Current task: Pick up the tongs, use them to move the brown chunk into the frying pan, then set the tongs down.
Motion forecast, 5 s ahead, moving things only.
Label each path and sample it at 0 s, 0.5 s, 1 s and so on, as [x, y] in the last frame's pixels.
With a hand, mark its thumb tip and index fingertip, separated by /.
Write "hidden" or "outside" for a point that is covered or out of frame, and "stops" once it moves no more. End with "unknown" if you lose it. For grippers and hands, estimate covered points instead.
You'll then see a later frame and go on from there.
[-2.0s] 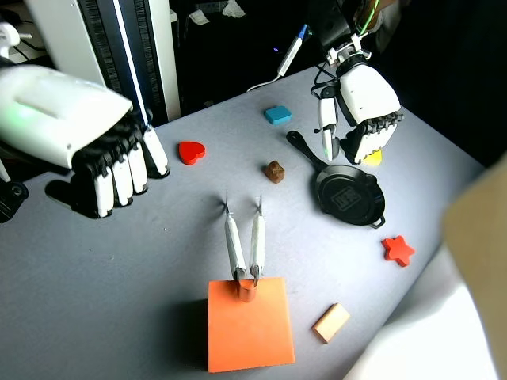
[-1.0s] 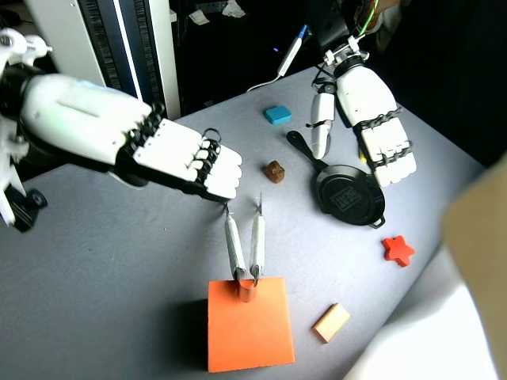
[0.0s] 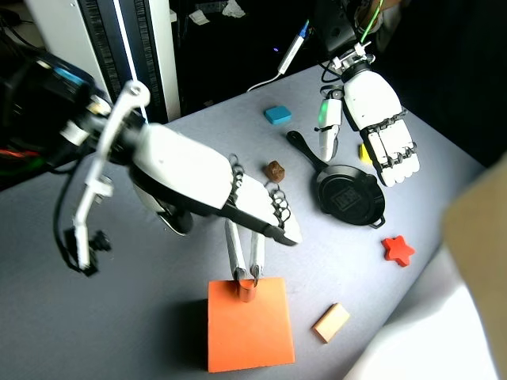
white and metal tongs: [245, 247] [245, 247] [245, 247] [245, 247] [245, 247] [245, 247] [243, 248] [240, 246] [240, 228] [234, 192] [222, 163]
left robot hand: [184, 227]/[284, 206] [206, 236]/[298, 215] [209, 241]/[296, 224] [212, 246]/[294, 233] [215, 250]/[293, 240] [218, 253]/[294, 241] [223, 254]/[282, 244] [226, 252]/[271, 245] [228, 237]/[268, 235] [224, 211]/[265, 207] [215, 180]/[255, 175]
right robot hand: [326, 160]/[389, 184] [320, 160]/[381, 187] [322, 160]/[382, 187] [325, 161]/[384, 186] [326, 162]/[385, 186] [325, 164]/[383, 188] [324, 164]/[382, 189] stops

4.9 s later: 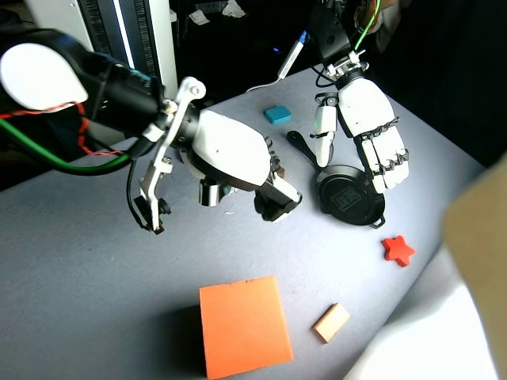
white and metal tongs: [223, 165] [217, 152] [214, 149] [201, 173] [222, 173] [240, 160] [241, 169] [244, 171] [246, 171] stops
left robot hand: [216, 183]/[256, 178] [212, 170]/[250, 163] [204, 163]/[240, 164] [185, 182]/[222, 200] [207, 180]/[240, 198] [224, 167]/[257, 183] [225, 176]/[256, 193] [229, 178]/[260, 194] [231, 178]/[262, 193] stops
right robot hand: [322, 165]/[379, 191] [321, 167]/[378, 192] [331, 168]/[388, 191] [335, 169]/[391, 191] stops

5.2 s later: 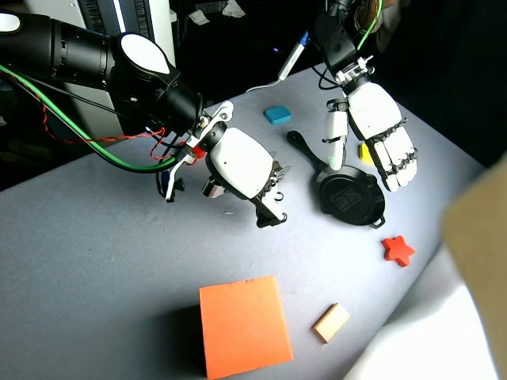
white and metal tongs: [246, 175] [246, 176] [245, 177] [244, 180] [246, 179] [248, 179] [247, 180] [246, 180] [248, 175] [251, 169] [254, 168]
brown chunk: [274, 172] [274, 172] [274, 172] hidden hidden hidden hidden hidden hidden [282, 171] [288, 169]
left robot hand: [233, 182]/[262, 196] [233, 182]/[258, 195] [233, 183]/[252, 194] [234, 184]/[248, 192] [236, 184]/[251, 191] [237, 183]/[253, 191] [236, 184]/[251, 191] [235, 183]/[249, 191] [236, 180]/[248, 190] [237, 175]/[246, 189] [239, 172]/[247, 186]

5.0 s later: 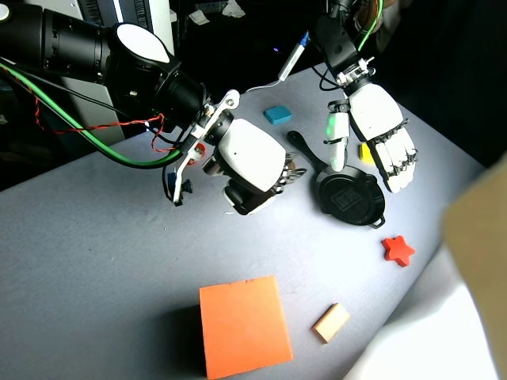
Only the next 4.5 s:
white and metal tongs: [254, 168] [295, 176] [319, 183] [324, 188] [322, 192] [295, 196] [263, 201] [248, 203] stops
brown chunk: [288, 169] [326, 178] hidden hidden hidden hidden [331, 187] stops
left robot hand: [239, 172]/[247, 186] [282, 180]/[290, 195] [306, 187]/[315, 201] [309, 191]/[322, 206] [306, 193]/[324, 210] [280, 197]/[300, 216] [248, 202]/[268, 222] [232, 205]/[259, 223] [226, 207]/[264, 220] [220, 209]/[270, 217]
right robot hand: [337, 170]/[394, 191] [376, 172]/[435, 186] [388, 171]/[445, 182] [389, 170]/[446, 181] [386, 170]/[443, 181] [362, 172]/[429, 185] [333, 175]/[412, 190] [322, 174]/[401, 193] [323, 171]/[394, 194] [323, 168]/[387, 195]

